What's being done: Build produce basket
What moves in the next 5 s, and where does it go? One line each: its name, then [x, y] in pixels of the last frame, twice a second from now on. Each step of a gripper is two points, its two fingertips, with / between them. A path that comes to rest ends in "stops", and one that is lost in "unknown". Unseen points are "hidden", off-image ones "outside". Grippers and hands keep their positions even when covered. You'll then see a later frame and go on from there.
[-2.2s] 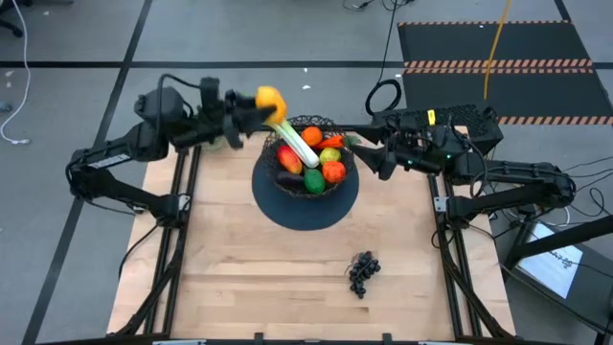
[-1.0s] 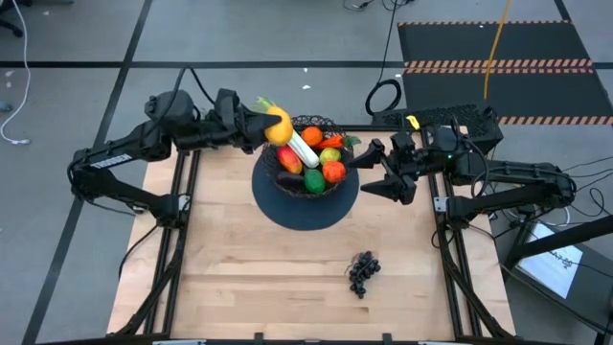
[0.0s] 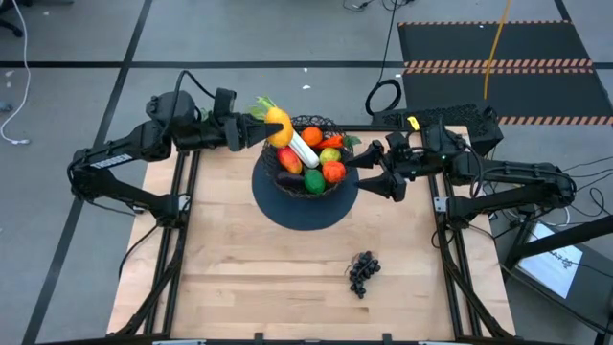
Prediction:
yellow lemon: [279, 127] [278, 127] [278, 125] [278, 122] [282, 134] [281, 145] [279, 155] [277, 163] stops
robot's left gripper: [284, 124]/[283, 126] [283, 117]/[284, 133] [282, 113]/[285, 137] [282, 113]/[285, 137] [281, 126]/[288, 141] [284, 148]/[293, 159] [279, 156]/[289, 166] [277, 153]/[290, 165] [274, 151]/[284, 159] [275, 179]/[281, 188] [282, 194]/[287, 203]
robot's right gripper: [355, 183]/[347, 164] [350, 166]/[348, 151] [348, 150]/[352, 140] [345, 149]/[347, 146] [344, 144]/[350, 137] [348, 125]/[359, 115] [346, 137]/[353, 122] [351, 150]/[360, 145] [358, 193]/[373, 197] [358, 216]/[375, 217] [358, 238]/[378, 234]

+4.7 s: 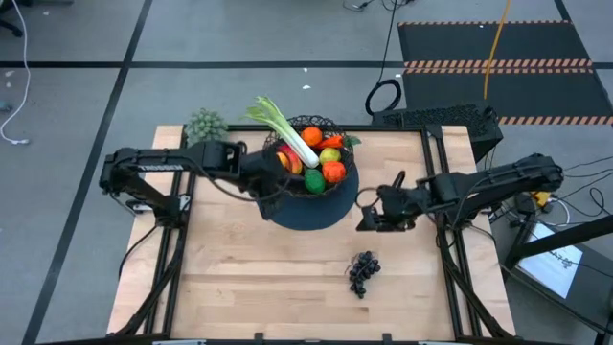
dark grape bunch: [363, 273] [363, 273] [363, 273] [363, 273] [363, 273] [363, 273] [363, 275] [362, 274] [363, 248] [372, 240] [368, 166]
robot's left gripper: [276, 189]/[281, 199] [286, 192]/[290, 202] [285, 190]/[291, 198] [285, 189]/[292, 196] [296, 186]/[303, 192] [304, 183]/[311, 188] [304, 183]/[311, 188] [304, 182]/[311, 188] [303, 178]/[310, 184] stops
robot's right gripper: [358, 228]/[376, 229] [355, 244]/[368, 231] [360, 252]/[363, 244] [357, 252]/[360, 244] [358, 256]/[360, 248] [358, 258]/[359, 252] [360, 255]/[360, 254] [358, 253]/[358, 252] [360, 240]/[360, 240] [366, 223]/[366, 223] [370, 149]/[370, 149]

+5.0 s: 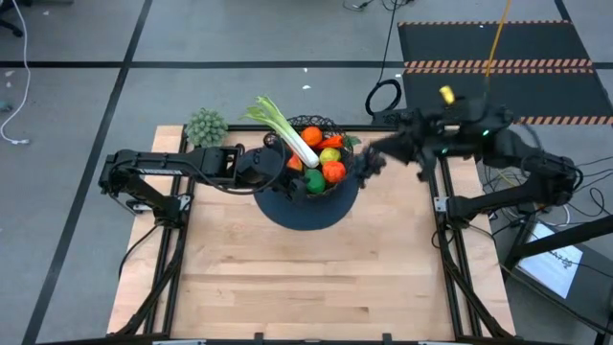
dark grape bunch: [368, 166] [383, 132] [388, 118] [390, 104] [391, 83] [392, 79] [386, 103] [381, 125] [380, 133] [380, 137] [369, 141]
robot's left gripper: [303, 173]/[310, 179] [311, 178]/[316, 186] [312, 183]/[317, 192] [312, 180]/[317, 189] [312, 180]/[317, 189] [312, 180]/[317, 189] [312, 180]/[317, 189] [312, 180]/[317, 189] [312, 180]/[317, 189] [309, 182]/[314, 191] [289, 184]/[295, 192]
robot's right gripper: [370, 149]/[370, 149] [397, 92]/[397, 92] [396, 75]/[396, 75] [396, 54]/[396, 54] [407, 30]/[407, 30] [405, 31]/[405, 31] [394, 54]/[394, 53] [389, 83]/[389, 83] [399, 111]/[399, 110] [394, 104]/[394, 104] [352, 136]/[352, 136]

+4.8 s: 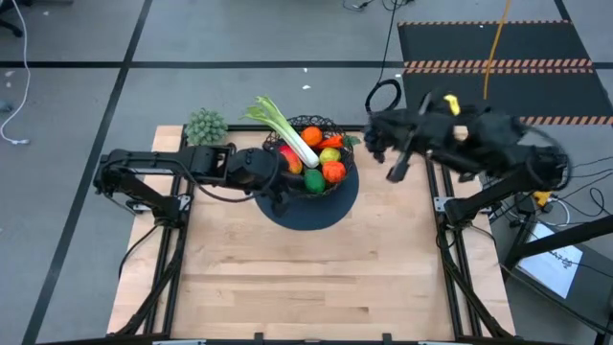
dark grape bunch: [379, 139] [353, 144] [327, 149] [307, 156] [296, 165] [308, 164] stops
robot's left gripper: [296, 184]/[301, 193] [288, 182]/[293, 190] [287, 181]/[293, 189] [287, 181]/[293, 189] [287, 181]/[292, 189] [287, 181]/[293, 189] [287, 183]/[293, 191] [278, 192]/[283, 201] [276, 187]/[279, 199] [280, 203]/[280, 203] [277, 213]/[277, 213]
robot's right gripper: [373, 114]/[373, 114] [338, 136]/[338, 136] [311, 126]/[312, 126] [297, 132]/[297, 132] [292, 142]/[292, 142] [303, 146]/[303, 146] [308, 143]/[310, 141] [323, 134]/[330, 125] [346, 163]/[347, 158] [377, 177]/[377, 176] [383, 182]/[383, 182]

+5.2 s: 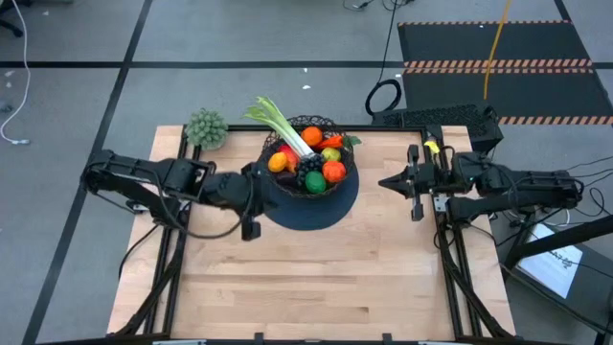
robot's left gripper: [279, 208]/[279, 208] [260, 185]/[260, 186] [259, 185]/[259, 185] [258, 188]/[258, 188] [259, 188]/[259, 188] [258, 188]/[258, 188] [252, 192]/[252, 192] [249, 194]/[249, 194] [246, 198]/[246, 198] stops
robot's right gripper: [379, 183]/[379, 183] [374, 192]/[374, 192] [376, 186]/[376, 186] [380, 199]/[380, 199] [386, 202]/[386, 202] [384, 205]/[384, 205] [383, 200]/[383, 200] stops

